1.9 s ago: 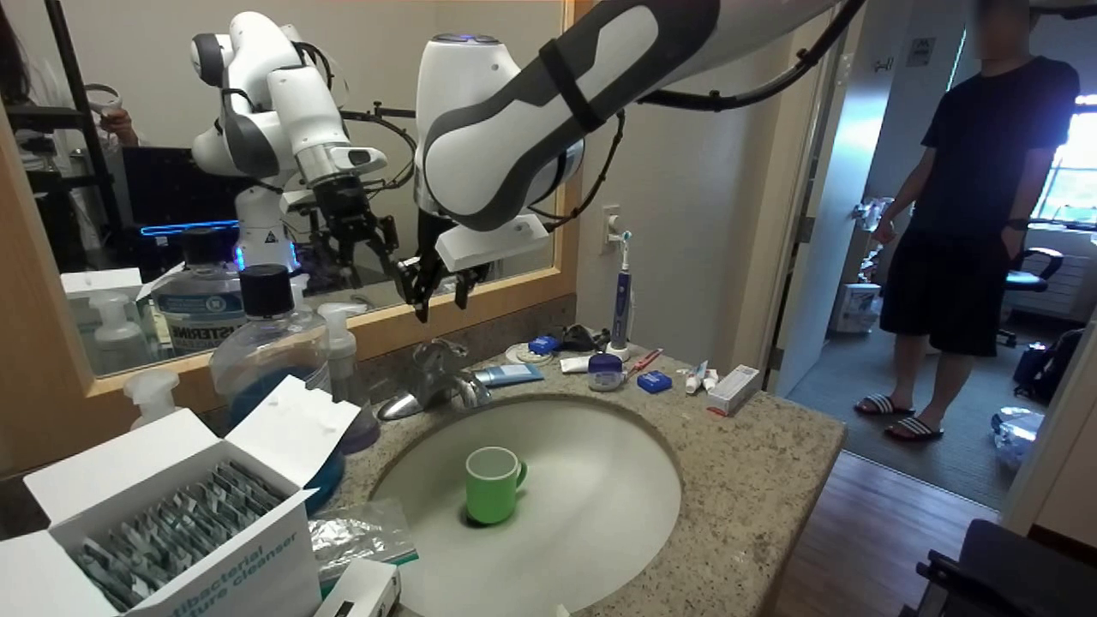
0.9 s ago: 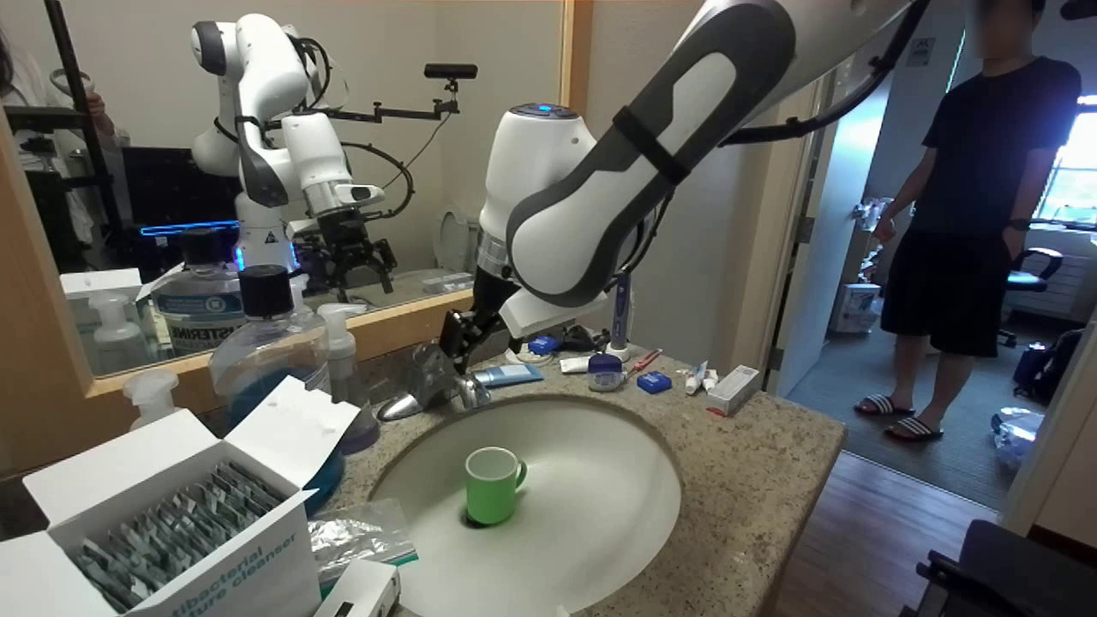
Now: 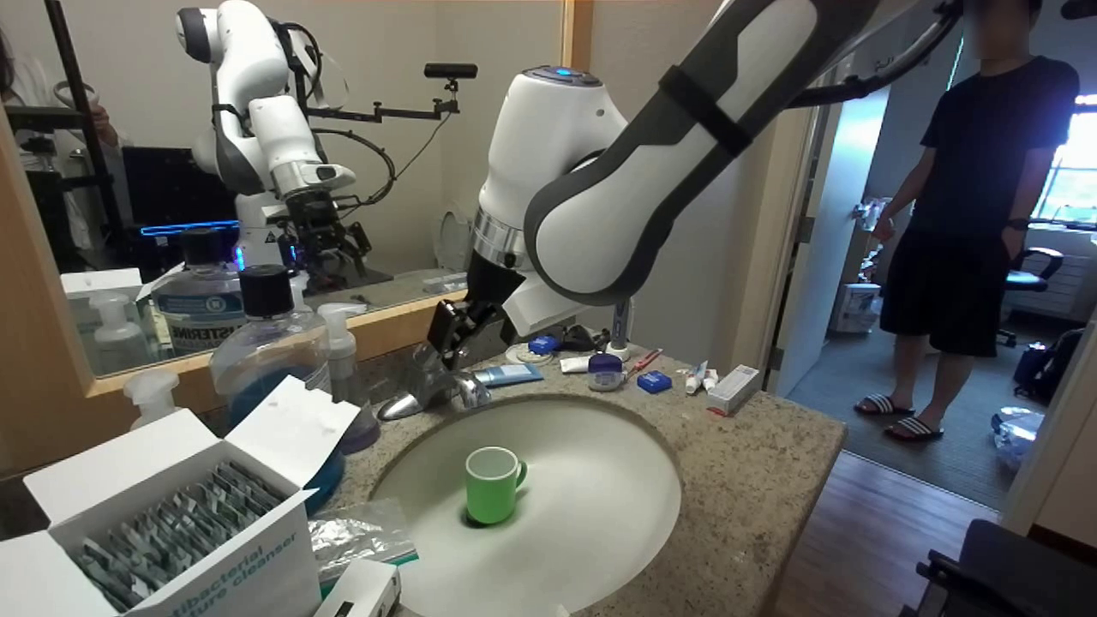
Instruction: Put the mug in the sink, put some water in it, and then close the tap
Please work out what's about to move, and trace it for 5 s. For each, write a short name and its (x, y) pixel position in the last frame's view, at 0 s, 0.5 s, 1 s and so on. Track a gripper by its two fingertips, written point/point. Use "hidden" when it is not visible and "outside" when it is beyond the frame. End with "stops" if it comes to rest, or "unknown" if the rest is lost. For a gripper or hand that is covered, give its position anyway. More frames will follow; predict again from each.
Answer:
gripper: (504, 341)/(452, 364) (501, 338)/(449, 361) (490, 343)/(444, 361) (475, 358)/(460, 365) (462, 362)/(462, 363) (465, 367)/(465, 367) (464, 365)/(464, 366) (464, 362)/(464, 363) (457, 335)/(456, 335) (447, 289)/(446, 289) (447, 281)/(447, 282)

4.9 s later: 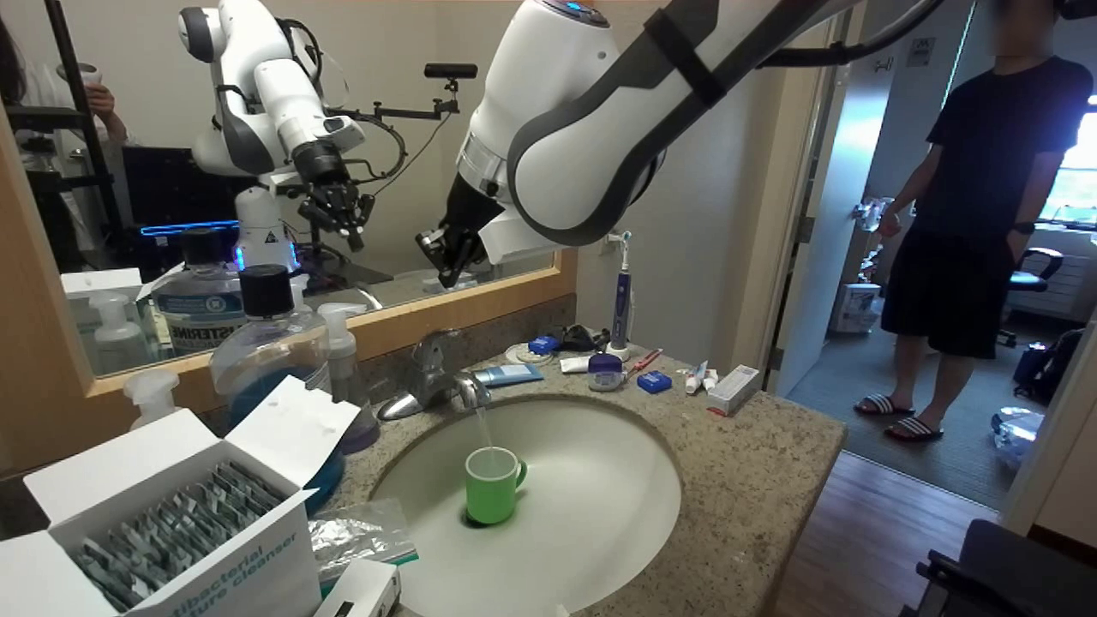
gripper: (447, 282)/(446, 282) (451, 282)/(450, 282) (451, 281)/(450, 281) (452, 279)/(451, 279) (452, 281)/(451, 281) (454, 288)/(453, 288) (458, 312)/(458, 312) (460, 325)/(460, 325) (460, 325)/(459, 325) (461, 328)/(460, 328) (468, 352)/(468, 352)

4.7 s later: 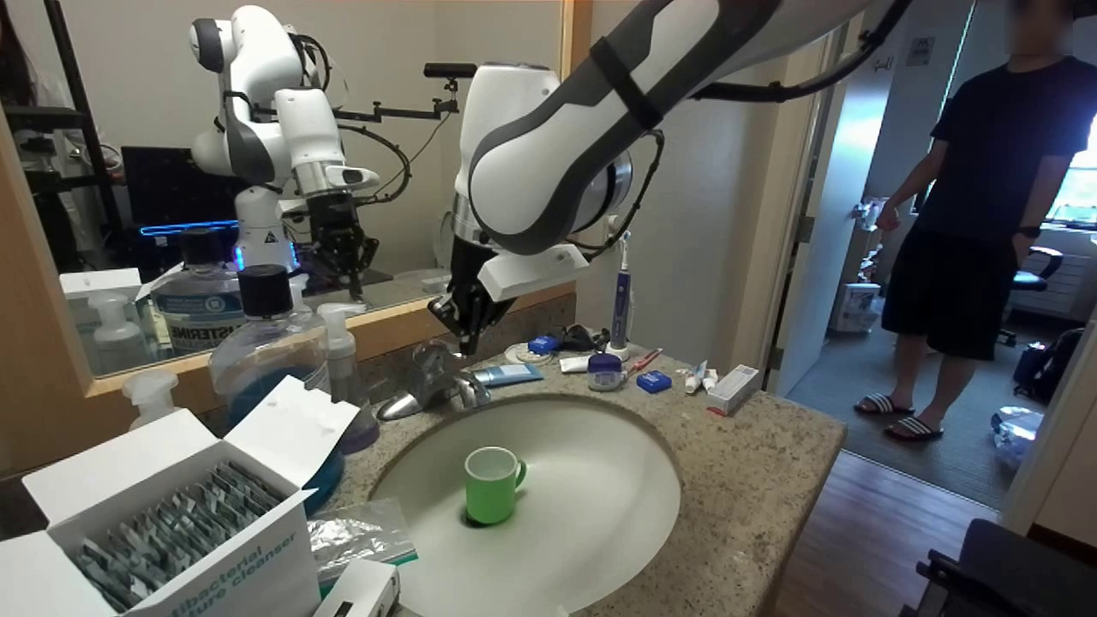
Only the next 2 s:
gripper: (468, 351)/(468, 351) (468, 352)/(468, 352) (471, 350)/(471, 350) (517, 345)/(498, 351) (515, 343)/(497, 348)

